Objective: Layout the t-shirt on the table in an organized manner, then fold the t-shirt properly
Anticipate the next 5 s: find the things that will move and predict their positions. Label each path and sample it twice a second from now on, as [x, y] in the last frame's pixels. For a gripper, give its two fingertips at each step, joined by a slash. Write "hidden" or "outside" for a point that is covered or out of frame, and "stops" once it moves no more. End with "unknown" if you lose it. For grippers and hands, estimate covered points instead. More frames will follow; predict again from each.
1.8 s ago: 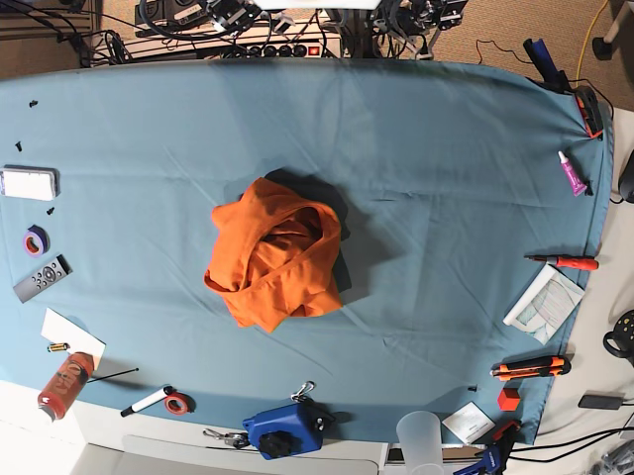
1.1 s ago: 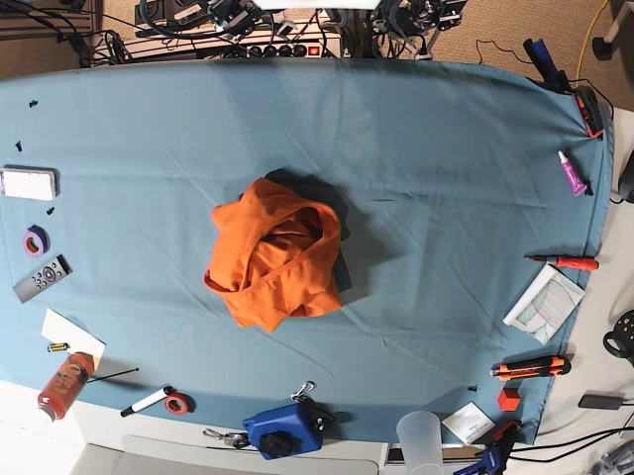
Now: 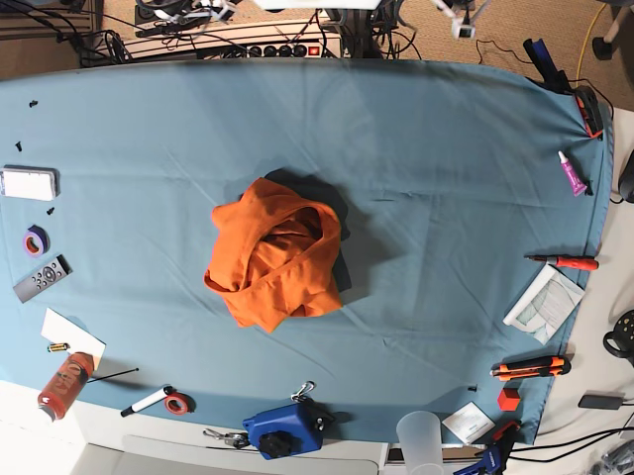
orange t-shirt: [274, 255] [274, 255] [274, 255] [274, 255] [274, 255] [274, 255] [280, 262] [285, 269] [260, 257] [224, 246] [224, 246]
robot's left gripper: [444, 8]/[443, 8] outside outside [561, 89]/[560, 89] [542, 157]/[518, 148] [482, 198]/[454, 185] [474, 203]/[445, 189] [474, 207]/[446, 193] [468, 207]/[440, 193] [350, 200]/[328, 180] [339, 205]/[309, 193]
robot's right gripper: outside outside [189, 1]/[189, 1] [173, 93]/[172, 93] [166, 129]/[146, 144] [207, 190]/[180, 202] [287, 203]/[262, 217] [284, 258]/[281, 260] [116, 290]/[113, 290] [98, 244]/[96, 243] [99, 241]/[97, 241]

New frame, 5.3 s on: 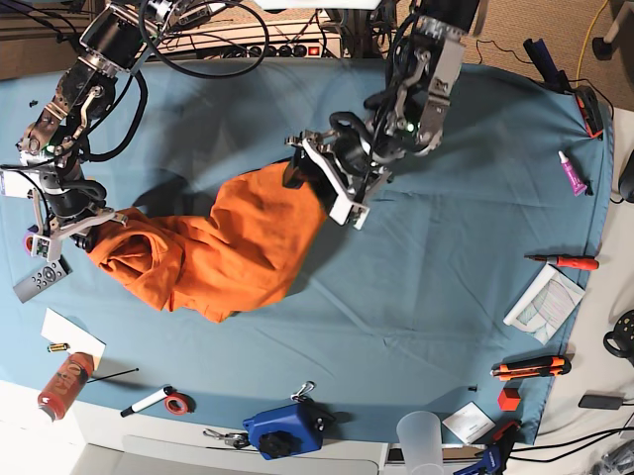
orange t-shirt: [224, 246] [234, 251] [258, 263] [281, 303] [303, 342] [329, 295] [339, 263] [339, 263] [332, 268] [325, 274] [305, 261]
robot's left gripper: [318, 200]/[289, 191] [307, 198]/[305, 197] [444, 242]/[442, 241] [498, 288]/[495, 287] [535, 361]/[532, 360] [500, 245]/[498, 245] [488, 189]/[468, 186] [491, 203]/[471, 200] stops
robot's right gripper: [100, 240]/[98, 240] [97, 256]/[95, 255] [91, 297]/[90, 297] [101, 335]/[100, 335] [108, 437]/[107, 437] [161, 301]/[160, 301] [179, 243]/[167, 244] [179, 272]/[165, 276] [218, 258]/[217, 258] [116, 312]/[115, 312] [99, 282]/[85, 279]

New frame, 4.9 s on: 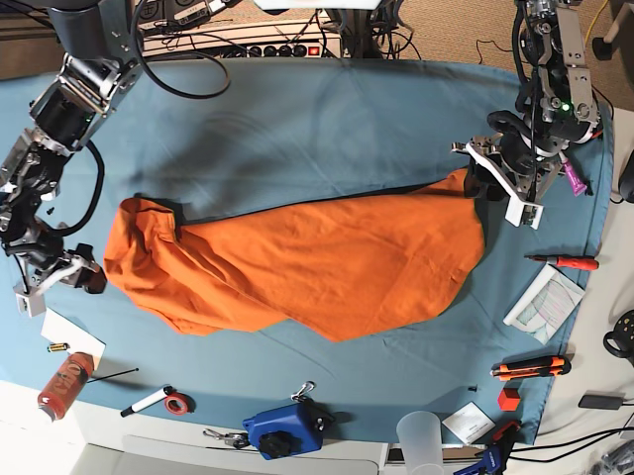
orange t-shirt: [305, 261] [305, 261] [305, 261] [305, 261] [305, 262] [305, 263] [297, 245] [289, 219] [288, 214] stops
robot's left gripper: [491, 203]/[471, 200] [479, 260]/[458, 249] [433, 326]/[417, 309] [437, 316]/[422, 304] [417, 301]/[416, 300] [408, 341]/[406, 341] [431, 251]/[430, 251] [427, 109]/[426, 106] [417, 172]/[400, 141] [411, 218]/[390, 187] [400, 228]/[379, 201]
robot's right gripper: [108, 281]/[94, 277] [84, 263]/[71, 259] [96, 231]/[83, 227] [96, 230]/[83, 227] [96, 230]/[83, 227] [94, 235]/[82, 231] stops

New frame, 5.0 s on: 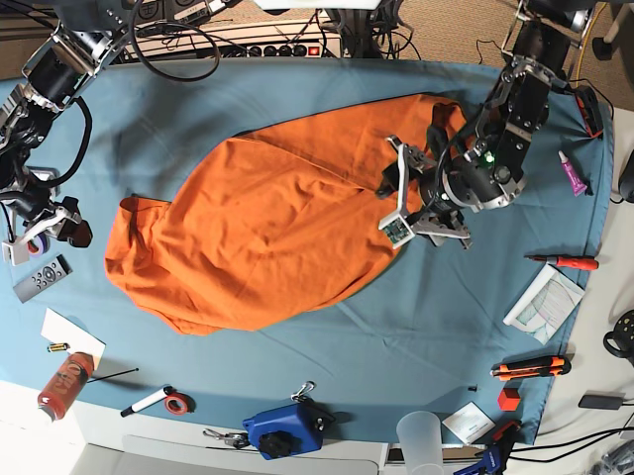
orange t-shirt: [288, 214] [288, 213] [288, 212] [289, 210] [288, 207] [288, 207] [295, 197] [296, 195] [298, 195] [305, 205] [331, 266]
robot's left gripper: [400, 228]/[379, 201] [402, 203]/[383, 178] [383, 183]/[381, 180] [389, 130]/[387, 126] [401, 138]/[378, 114] [392, 119]/[391, 118] [391, 55]/[390, 55] [417, 72]/[416, 72] [416, 73]/[415, 72] [423, 92]/[422, 91] [497, 289]/[496, 289]
robot's right gripper: [94, 235]/[81, 232] [94, 234]/[81, 231] [94, 234]/[81, 231] [95, 233]/[82, 230] [95, 233]/[82, 230] [95, 233]/[82, 230] [107, 210]/[95, 208] [140, 193]/[127, 192] [151, 213]/[136, 209] [149, 225]/[148, 225] [87, 378]/[86, 377]

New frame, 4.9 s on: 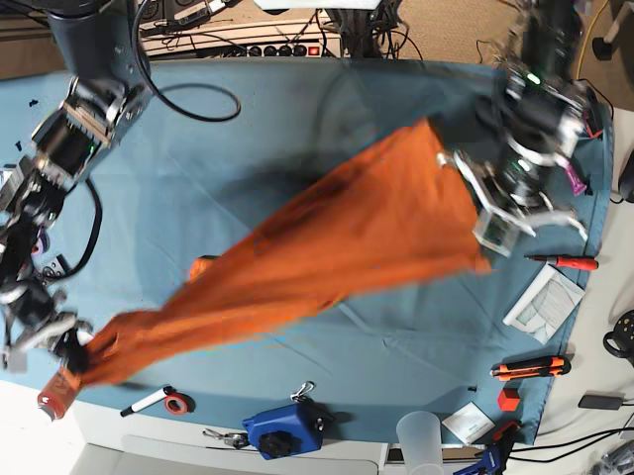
orange t-shirt: [330, 246] [335, 343] [310, 371] [301, 366] [317, 312] [327, 261] [334, 229] [332, 219] [331, 214] stops
robot's left gripper: [488, 255]/[487, 255] [522, 416]/[521, 416] [560, 469]/[559, 469] [549, 383]/[548, 383] [533, 281]/[532, 281] [535, 181]/[534, 181] [552, 143]/[551, 142] [553, 124]/[546, 122] [576, 145]/[556, 138] [607, 164]/[585, 158] [604, 165]/[582, 160]
robot's right gripper: [91, 354]/[90, 354] [113, 441]/[112, 441] outside [115, 395]/[115, 395] [145, 282]/[144, 282] [167, 152]/[166, 152] [185, 100]/[184, 101] [193, 74]/[192, 74] [143, 141]/[134, 146] [115, 259]/[105, 259] [167, 272]/[159, 271]

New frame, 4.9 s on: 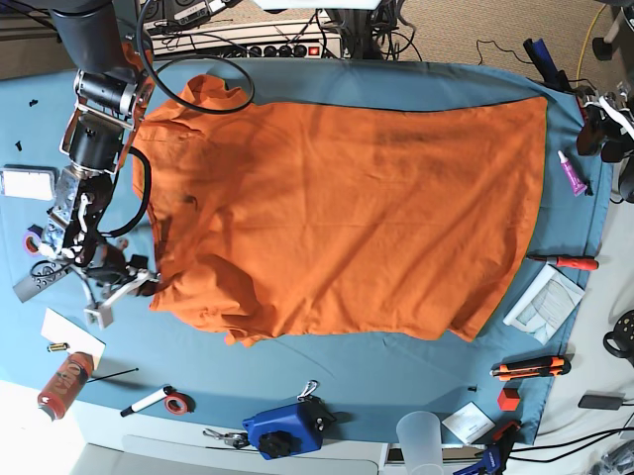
orange t-shirt: [331, 214] [333, 213] [333, 213] [334, 213] [337, 212] [342, 209] [343, 208] [343, 208] [343, 208] [331, 217] [311, 232]
robot's left gripper: [606, 163]/[584, 158] [594, 161]/[573, 157] [595, 162]/[573, 157] [592, 164]/[570, 160] [591, 164]/[570, 160] [591, 164]/[570, 160] [592, 167]/[571, 163] [593, 167]/[571, 163] [592, 167]/[571, 163] [593, 167]/[571, 163] [595, 175]/[574, 171]
robot's right gripper: [158, 283]/[149, 281] [187, 232]/[186, 232] [198, 197]/[185, 203] [156, 308]/[141, 309] [191, 266]/[189, 266] [212, 224]/[210, 225] [233, 213]/[220, 220] [183, 297]/[166, 300] [231, 266]/[218, 267] [188, 334]/[187, 334] [140, 395]/[139, 395]

